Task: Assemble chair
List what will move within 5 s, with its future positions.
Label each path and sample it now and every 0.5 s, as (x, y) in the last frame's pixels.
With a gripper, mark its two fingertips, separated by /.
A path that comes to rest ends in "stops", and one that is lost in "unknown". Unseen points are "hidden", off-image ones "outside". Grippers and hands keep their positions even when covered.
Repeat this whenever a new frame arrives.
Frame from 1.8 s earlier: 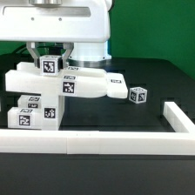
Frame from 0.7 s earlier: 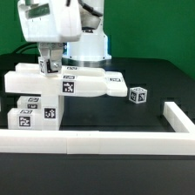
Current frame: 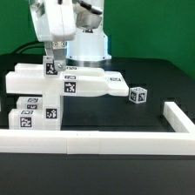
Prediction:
gripper: (52, 67)/(58, 70) (46, 68)/(66, 70) (38, 68)/(71, 70) (32, 69)/(70, 69) (40, 70)/(62, 70) (43, 70)/(59, 70) (45, 70)/(58, 70) (47, 69)/(57, 71) (49, 69)/(54, 71) (49, 69)/(56, 72) (44, 69)/(62, 73)

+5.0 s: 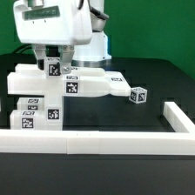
gripper: (44, 69)/(62, 73) (36, 70)/(68, 72) (33, 70)/(71, 70) (34, 70)/(67, 70) (44, 70)/(59, 71) (46, 70)/(60, 72) (48, 70)/(58, 72) (53, 70)/(58, 72) (52, 70)/(61, 73) (44, 70)/(68, 73) (40, 70)/(75, 72)

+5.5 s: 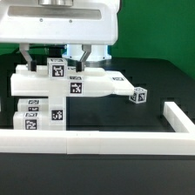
gripper: (36, 71)/(75, 71) (46, 71)/(63, 71) (47, 71)/(63, 71) (50, 70)/(63, 72) (53, 71)/(61, 73) (52, 70)/(62, 73) (45, 70)/(70, 73) (39, 72)/(75, 73) (37, 73)/(76, 73) (43, 73)/(68, 72) (48, 73)/(63, 73)

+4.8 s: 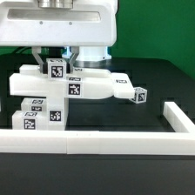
white chair assembly: (66, 93) (69, 94) (72, 95) stops
gripper: (48, 73)/(63, 73) (47, 73)/(63, 74) (46, 72)/(62, 74) (43, 57)/(75, 59) (57, 46)/(90, 46) (74, 42)/(107, 41) (103, 46)/(136, 45) (118, 52)/(152, 51) (126, 60)/(159, 60) (128, 66)/(159, 67) (130, 71)/(160, 73)

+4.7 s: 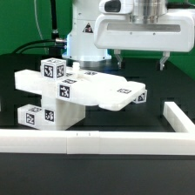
white tagged cube nut: (138, 95) (138, 95) (138, 95) (138, 95) (138, 95) (138, 95) (136, 87) (133, 73) (131, 62) (111, 52) (95, 46)
gripper: (126, 68)/(156, 69) (136, 79)/(164, 80) (135, 84)/(164, 85) (131, 88)/(157, 87) (127, 93)/(151, 92) (125, 96)/(149, 95) (129, 97)/(139, 96) (128, 83)/(139, 83) (123, 61)/(136, 60) (104, 54)/(117, 52) (91, 51)/(104, 48)

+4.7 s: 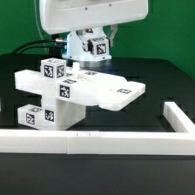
white tagged cube nut: (98, 47) (93, 46) (88, 46) (84, 46) (80, 50) (77, 53) (75, 56) (76, 57) stops
gripper: (92, 50)/(105, 48) (85, 49)/(98, 47) (79, 47)/(92, 44) (74, 50)/(86, 48) (68, 54)/(80, 51) (66, 58)/(78, 55) (66, 59)/(78, 56) (67, 62)/(79, 60) (67, 62)/(79, 60) (67, 62)/(79, 60) (67, 62)/(81, 60)

